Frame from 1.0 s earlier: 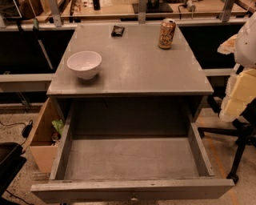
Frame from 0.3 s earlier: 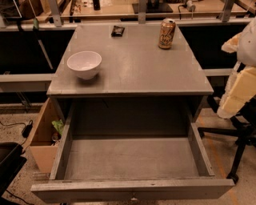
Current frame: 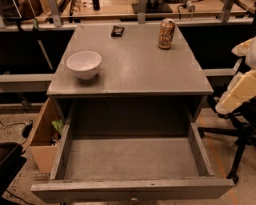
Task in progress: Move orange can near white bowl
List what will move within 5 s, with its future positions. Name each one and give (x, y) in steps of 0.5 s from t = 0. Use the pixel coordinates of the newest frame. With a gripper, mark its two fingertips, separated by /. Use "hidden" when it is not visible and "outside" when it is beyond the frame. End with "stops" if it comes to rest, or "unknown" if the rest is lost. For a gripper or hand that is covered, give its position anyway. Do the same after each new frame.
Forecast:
robot gripper: (219, 109)/(234, 51) (212, 96)/(237, 48) (201, 72)/(236, 30) (196, 67)/(232, 24) (187, 61)/(224, 22) (177, 55)/(214, 22) (172, 48)/(208, 20) (168, 40)/(204, 17) (163, 37)/(197, 18) (157, 33)/(189, 18) (157, 28)/(179, 18)

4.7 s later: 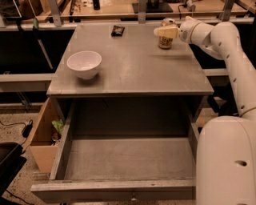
orange can: (167, 34) (167, 34) (166, 34) (165, 33) (168, 28) (180, 18) (198, 15) (176, 44) (157, 57) (141, 61) (128, 61)
robot gripper: (156, 31)/(188, 18) (158, 26)/(175, 18) (158, 24)/(170, 19) (158, 24)/(169, 19) (161, 18)/(173, 12) (173, 7)/(185, 3) (190, 2)/(202, 0) (167, 33)/(179, 25) (148, 49)/(159, 37) (132, 55)/(140, 41) (119, 55)/(125, 41)

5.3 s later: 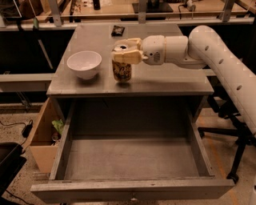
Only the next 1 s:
orange can: (122, 63) (117, 65) (116, 65)
robot gripper: (113, 56)/(119, 43) (109, 58)/(114, 45) (108, 58)/(112, 45)

